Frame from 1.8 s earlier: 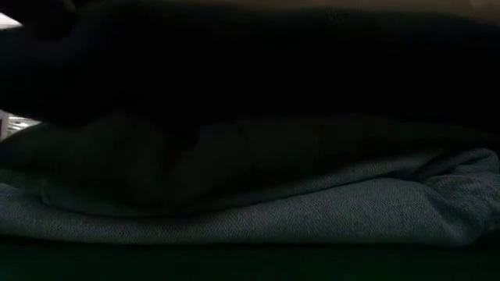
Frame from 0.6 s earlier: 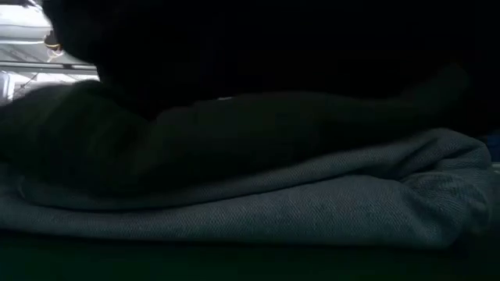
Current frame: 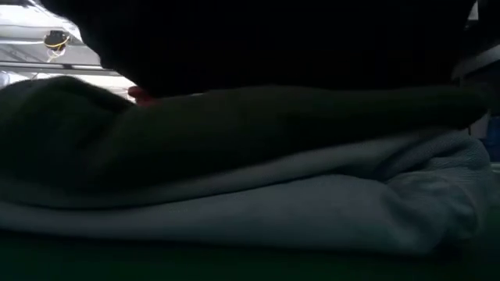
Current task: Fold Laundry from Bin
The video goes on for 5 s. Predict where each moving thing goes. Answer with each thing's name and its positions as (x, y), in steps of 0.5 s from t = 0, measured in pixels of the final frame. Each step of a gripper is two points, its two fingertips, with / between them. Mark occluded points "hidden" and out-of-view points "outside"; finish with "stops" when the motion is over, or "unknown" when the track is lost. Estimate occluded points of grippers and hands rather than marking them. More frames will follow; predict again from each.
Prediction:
stack of folded pants: (250, 109) (246, 111) (243, 113) (242, 113) (242, 113) (242, 113) (229, 112) (213, 111) (201, 111) (192, 111) (186, 111)
right gripper: outside outside outside outside outside outside outside outside (337, 45)/(337, 193) (322, 41)/(322, 188) (312, 39)/(312, 186)

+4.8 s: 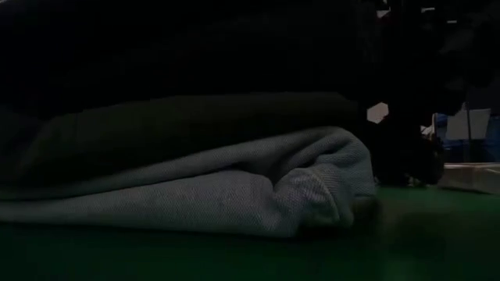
stack of folded pants: (186, 111) (186, 112) (186, 112) (186, 112) (186, 112) (186, 113) (187, 115) (191, 115) (195, 115) (181, 111) (173, 100)
right gripper: (312, 39)/(312, 186) (312, 39)/(312, 186) (312, 39)/(312, 186) (312, 39)/(312, 186) (312, 39)/(312, 186) (312, 41)/(312, 186) (312, 51)/(312, 184) (315, 73)/(315, 181) (316, 90)/(316, 181) (289, 78)/(289, 172) (277, 66)/(277, 160)

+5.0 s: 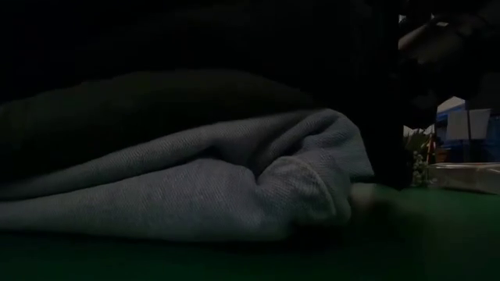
stack of folded pants: (173, 100) (171, 83) (169, 65) (183, 51) (204, 30) (218, 12) (227, 10) (235, 22) (241, 40) (246, 59) (241, 80)
left gripper: outside outside outside outside outside outside outside (198, 11)/(196, 34) (206, 30)/(202, 51) (214, 48)/(208, 67) (211, 76)/(205, 91)
right gripper: (277, 66)/(277, 160) (266, 58)/(266, 142) (255, 50)/(255, 124) (252, 40)/(252, 103) (254, 20)/(254, 69) (254, 2)/(254, 37) (255, 2)/(255, 28) (256, 12)/(256, 40) (255, 33)/(256, 57) (254, 53)/(256, 75) (250, 76)/(254, 94)

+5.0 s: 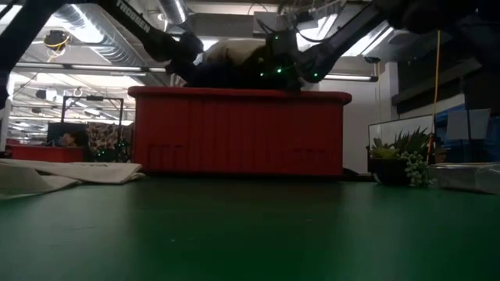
stack of folded pants: (241, 80) (239, 85) (236, 90) (234, 95) (234, 97) (233, 98) (233, 100) (233, 104) (233, 105) (233, 108) (234, 111)
left gripper: (211, 76)/(205, 91) (209, 81)/(203, 95) (208, 87)/(201, 99) (206, 92)/(198, 103) (196, 94)/(186, 102) (191, 86)/(182, 92) (188, 82)/(180, 86) (179, 88)/(172, 90) (192, 83)/(185, 86) (201, 86)/(194, 89) (207, 93)/(201, 95)
right gripper: (250, 76)/(254, 94) (246, 79)/(251, 97) (241, 82)/(247, 99) (237, 84)/(244, 101) (234, 85)/(242, 101) (231, 85)/(239, 101) (230, 85)/(239, 101) (238, 90)/(248, 103) (241, 91)/(251, 103) (247, 90)/(257, 98) (254, 88)/(264, 92)

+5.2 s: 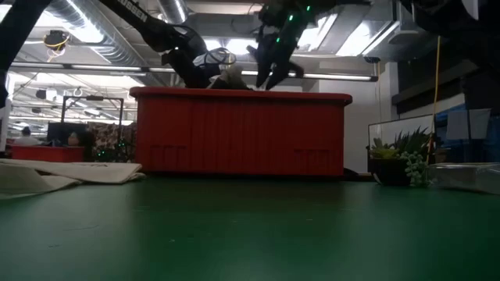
left gripper: (209, 95)/(203, 98) (213, 95)/(207, 97) (219, 98)/(213, 100) (225, 98)/(219, 100) (228, 98)/(222, 100) (232, 98)/(226, 100) (231, 86)/(226, 87) (229, 71)/(224, 72) (223, 65)/(219, 66) stops
right gripper: (257, 87)/(266, 90) (245, 72)/(256, 74) (245, 101)/(258, 105) (244, 108)/(258, 112) (246, 108)/(260, 112) (249, 109)/(262, 113) (250, 100)/(261, 104) (249, 89)/(258, 92) (230, 87)/(238, 90) (232, 96)/(240, 99) (230, 84)/(237, 87)

